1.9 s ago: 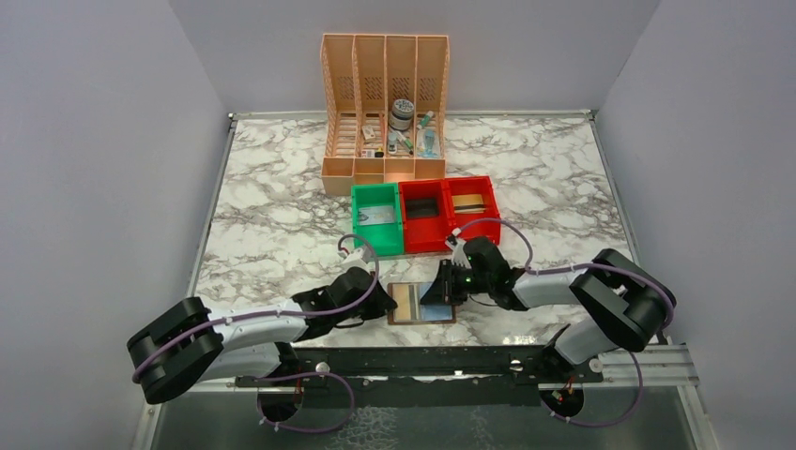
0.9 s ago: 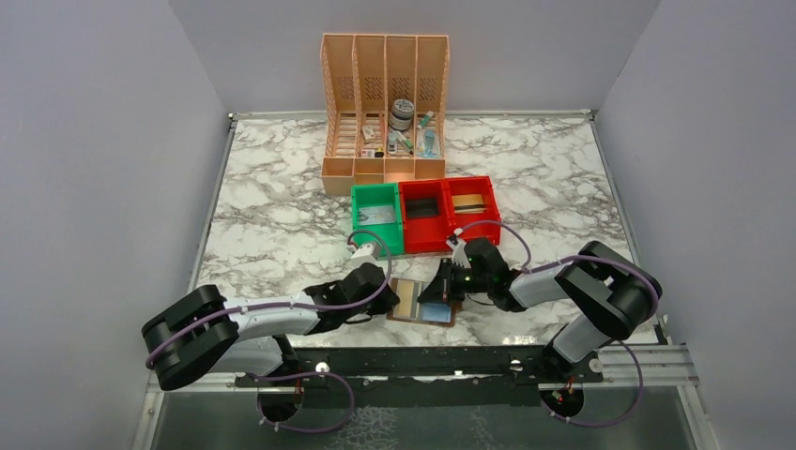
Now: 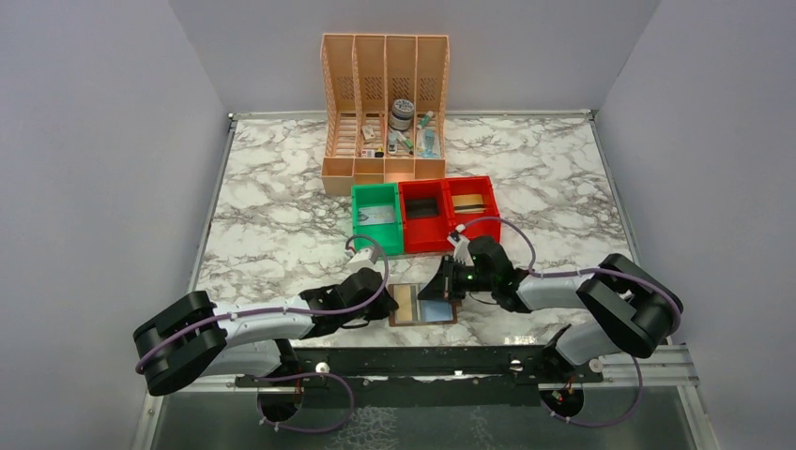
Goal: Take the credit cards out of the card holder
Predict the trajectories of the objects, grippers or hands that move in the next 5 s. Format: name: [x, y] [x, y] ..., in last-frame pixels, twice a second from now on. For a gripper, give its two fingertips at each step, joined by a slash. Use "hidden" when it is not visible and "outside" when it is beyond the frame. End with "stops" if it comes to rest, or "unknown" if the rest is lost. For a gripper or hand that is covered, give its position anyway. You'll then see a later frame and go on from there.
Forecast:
robot's left gripper: [397, 305]/[397, 305] [397, 305]/[397, 305] [397, 304]/[397, 304] [396, 305]/[397, 305] [394, 307]/[394, 307] [395, 307]/[396, 306] [394, 306]/[394, 306] [382, 304]/[394, 303] [405, 301]/[413, 301] [407, 305]/[408, 305] [403, 306]/[406, 306]

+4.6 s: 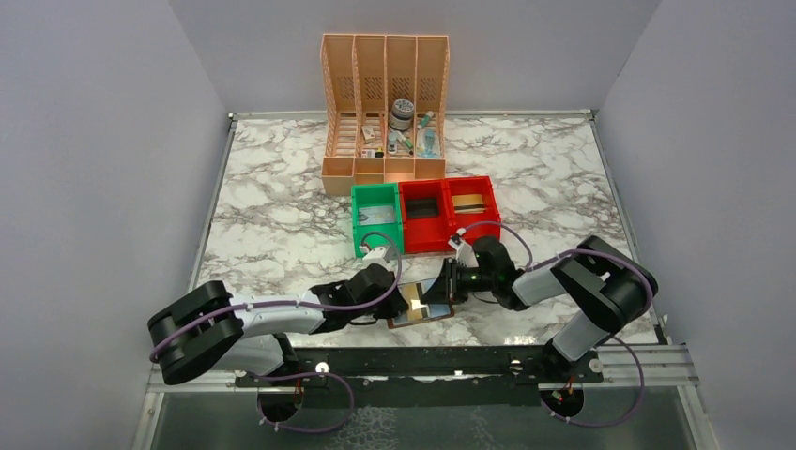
gold credit card: [415, 301] [416, 301] [417, 301] [419, 298] [420, 293] [422, 288] [448, 258] [475, 228] [501, 198] [480, 189] [472, 196]
robot's left gripper: [406, 305]/[407, 305] [402, 306]/[405, 306] [407, 306]/[407, 306] [407, 305]/[407, 305] [404, 306]/[405, 306] [401, 307]/[403, 307] [388, 299]/[404, 301] [348, 246]/[385, 250] [311, 242]/[349, 242] stops
robot's right gripper: [421, 300]/[422, 301] [423, 299]/[424, 299] [421, 300]/[424, 301] [420, 300]/[422, 300] [422, 299]/[423, 299] [427, 287]/[427, 287] [439, 272]/[440, 272] [457, 236]/[458, 236] [505, 201]/[506, 201] [477, 191]/[478, 190] [481, 202]/[482, 201]

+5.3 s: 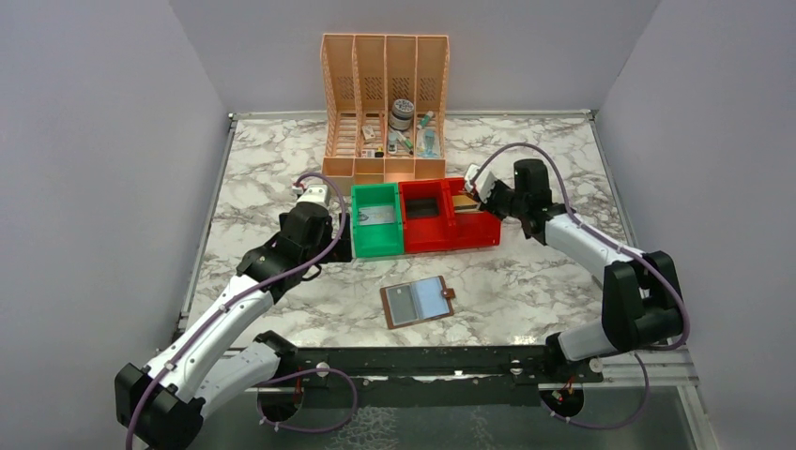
robot's right gripper: [478, 200]/[479, 199] [474, 197]/[474, 196] [470, 193]/[471, 192] [467, 195]/[468, 191] [465, 210]/[467, 194] [462, 212]/[469, 187] [463, 174]/[478, 171] [467, 207]/[469, 207] stops

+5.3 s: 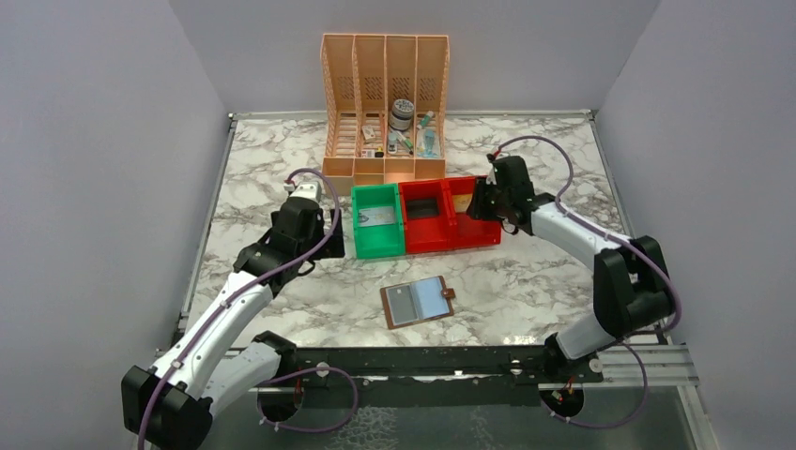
robot's left gripper: [301, 241]/[339, 240] [289, 234]/[326, 229] [290, 236]/[327, 230] [291, 237]/[327, 231] [291, 236]/[327, 231] [291, 237]/[328, 231] [322, 238]/[353, 235] [360, 277]/[382, 276] [362, 284]/[378, 281] [346, 282]/[364, 277] [345, 282]/[363, 277]
robot's right gripper: [468, 212]/[478, 212] [463, 230]/[493, 231] [406, 271]/[426, 262] [388, 286]/[406, 276] [388, 298]/[408, 287] [385, 297]/[407, 285] [386, 295]/[403, 286] [384, 293]/[397, 289] [383, 295]/[398, 290] stops

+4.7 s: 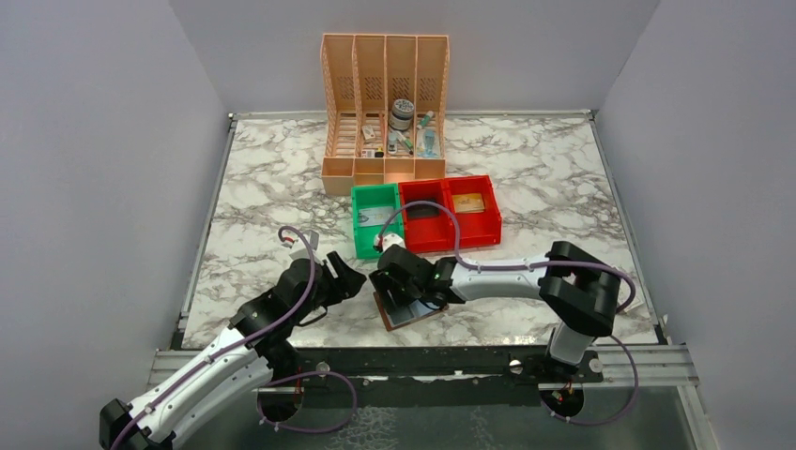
black credit card: [397, 306] [397, 306] [394, 304] [393, 303] [393, 303] [393, 303] [394, 303] [395, 302] [396, 302] [407, 298] [414, 296]
robot's left gripper: [346, 282]/[364, 277] [344, 283]/[362, 277] [357, 286]/[373, 285] [372, 298]/[383, 299] [378, 308]/[387, 308] [382, 306]/[389, 305] [386, 308]/[392, 307] [395, 299]/[403, 298] [416, 290]/[430, 291] [396, 290]/[410, 290] [392, 298]/[407, 296]
robot's right gripper: [383, 301]/[403, 288] [383, 301]/[402, 289] [379, 296]/[395, 289] [380, 294]/[394, 288] [379, 295]/[394, 289] [378, 295]/[393, 290] [377, 297]/[392, 292] [384, 281]/[405, 275] [423, 269]/[444, 268] [423, 281]/[430, 280] [414, 287]/[418, 286]

